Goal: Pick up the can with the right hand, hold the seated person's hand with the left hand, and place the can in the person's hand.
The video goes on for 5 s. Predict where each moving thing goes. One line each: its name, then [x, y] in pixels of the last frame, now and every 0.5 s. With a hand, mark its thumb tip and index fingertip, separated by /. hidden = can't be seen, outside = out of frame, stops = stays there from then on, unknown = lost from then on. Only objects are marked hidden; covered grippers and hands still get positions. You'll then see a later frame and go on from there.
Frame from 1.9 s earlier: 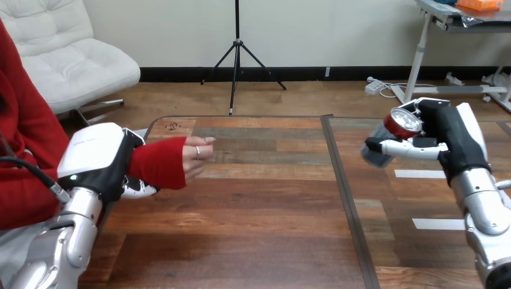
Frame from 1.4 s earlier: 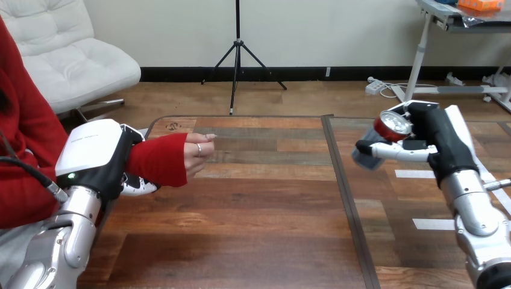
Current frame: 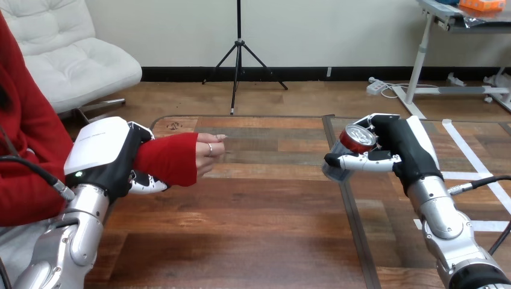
left robot hand: [168, 186]/[155, 142] [169, 189]/[157, 144] [170, 193]/[160, 147] [171, 196]/[162, 151] [172, 199]/[164, 154] [175, 197]/[166, 151] [176, 192]/[167, 144] [176, 189]/[166, 140] [176, 186]/[165, 135] stops
human hand: [226, 137]/[224, 148] [227, 141]/[225, 152] [229, 145]/[226, 156] [230, 150]/[227, 160] [230, 153]/[228, 164] [232, 149]/[222, 149] [231, 141]/[212, 126] [231, 136]/[211, 120] [231, 131]/[210, 115] stops

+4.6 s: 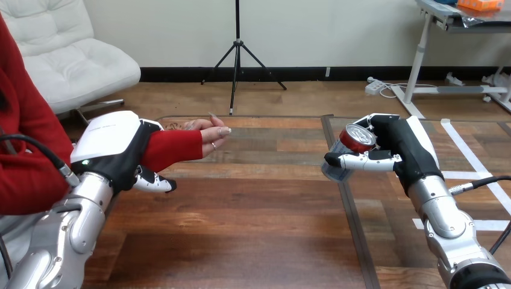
left robot hand: [176, 185]/[164, 133] [175, 186]/[163, 133] [175, 187]/[163, 134] [175, 188]/[163, 136] [176, 189]/[163, 138] [175, 189]/[162, 139] [176, 190]/[162, 140] [175, 191]/[161, 142] [174, 195]/[161, 147] [174, 198]/[161, 152] [173, 201]/[161, 156]
human hand: [232, 130]/[211, 113] [231, 129]/[209, 112] [231, 132]/[211, 115] [231, 135]/[211, 119] [231, 138]/[212, 122] [231, 140]/[212, 125] [230, 141]/[214, 129] [229, 144]/[218, 135] [229, 147]/[233, 154] [228, 150]/[244, 168] [228, 154]/[247, 176]

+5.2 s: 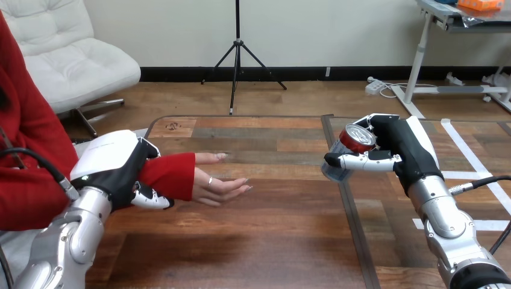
red and silver can: [349, 152] [349, 152] [348, 152] [348, 153] [347, 154] [343, 154] [333, 157] [315, 164] [295, 171] [279, 175] [267, 169]
left robot hand: [173, 203]/[161, 157] [175, 203]/[162, 157] [179, 204]/[166, 158] [182, 204]/[169, 159] [182, 204]/[169, 159] [182, 204]/[170, 159] [183, 205]/[170, 160] [185, 206]/[172, 161] [187, 207]/[175, 162] [189, 207]/[176, 161] [191, 204]/[178, 158]
right robot hand: [324, 157]/[350, 129] [324, 157]/[350, 129] [324, 157]/[350, 129] [324, 158]/[349, 129] [323, 158]/[348, 130] [320, 159]/[344, 130] [310, 162]/[333, 132] [292, 170]/[315, 137] [273, 178]/[295, 144] [256, 183]/[278, 148] [245, 179]/[264, 144]
human hand: [228, 156]/[248, 180] [228, 155]/[252, 182] [232, 154]/[258, 186] [234, 153]/[261, 189] [234, 152]/[262, 188] [234, 152]/[263, 188] [235, 153]/[263, 189] [237, 155]/[265, 191] [239, 157]/[267, 193] [241, 157]/[268, 193] [242, 151]/[268, 189]

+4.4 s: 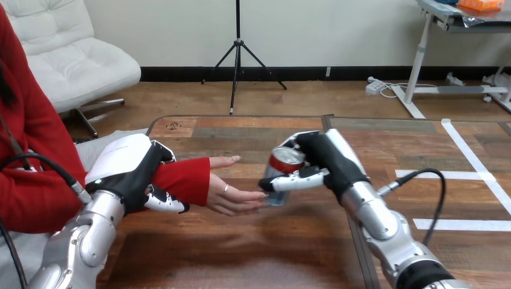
red and silver can: [281, 176] [270, 170] [258, 165] [251, 161] [250, 158] [248, 153] [246, 148] [245, 147] [246, 145] [247, 139] [249, 124]
left robot hand: [188, 208]/[176, 162] [191, 204]/[177, 159] [193, 201]/[179, 155] [195, 199]/[180, 154] [197, 200]/[182, 155] [199, 199]/[183, 153] [200, 197]/[184, 152] [200, 196]/[185, 151] [200, 194]/[187, 148] [201, 186]/[192, 138] [206, 173]/[198, 121]
right robot hand: [259, 184]/[280, 148] [247, 180]/[267, 144] [235, 176]/[253, 141] [228, 174]/[244, 138] [226, 171]/[243, 135] [224, 166]/[241, 129] [223, 161]/[239, 123] [222, 159]/[238, 121] [221, 156]/[235, 120] [218, 146]/[229, 114] [225, 126]/[236, 98]
human hand: [240, 158]/[267, 194] [242, 153]/[268, 190] [243, 147]/[268, 185] [244, 143]/[268, 182] [242, 140]/[265, 180] [239, 134]/[262, 176] [237, 129]/[260, 170] [236, 128]/[259, 168] [237, 125]/[259, 166] [238, 117]/[260, 156] [238, 102]/[265, 139]

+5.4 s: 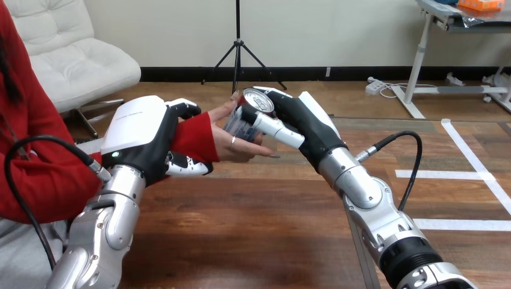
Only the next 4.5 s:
red and silver can: [248, 117] [240, 131] [214, 146] [176, 162] [165, 167] [165, 166] stops
left robot hand: [212, 167]/[200, 111] [224, 164]/[198, 101] [234, 163]/[201, 97] [243, 163]/[207, 97] [245, 159]/[210, 102] [231, 150]/[209, 102] [203, 145]/[205, 104] [182, 153]/[199, 129] [172, 169]/[186, 161] [158, 188]/[176, 176]
right robot hand: [239, 110]/[245, 89] [249, 99]/[248, 84] [259, 96]/[253, 83] [268, 98]/[260, 84] [280, 98]/[268, 82] [303, 103]/[281, 82] [334, 117]/[302, 90] [361, 134]/[322, 107] [372, 151]/[333, 127] [372, 163]/[332, 144]
human hand: [238, 93]/[263, 134] [233, 111]/[258, 144] [207, 129]/[232, 158] [168, 146]/[192, 174] [156, 148]/[180, 176] [154, 147]/[180, 173] [153, 146]/[180, 172] stops

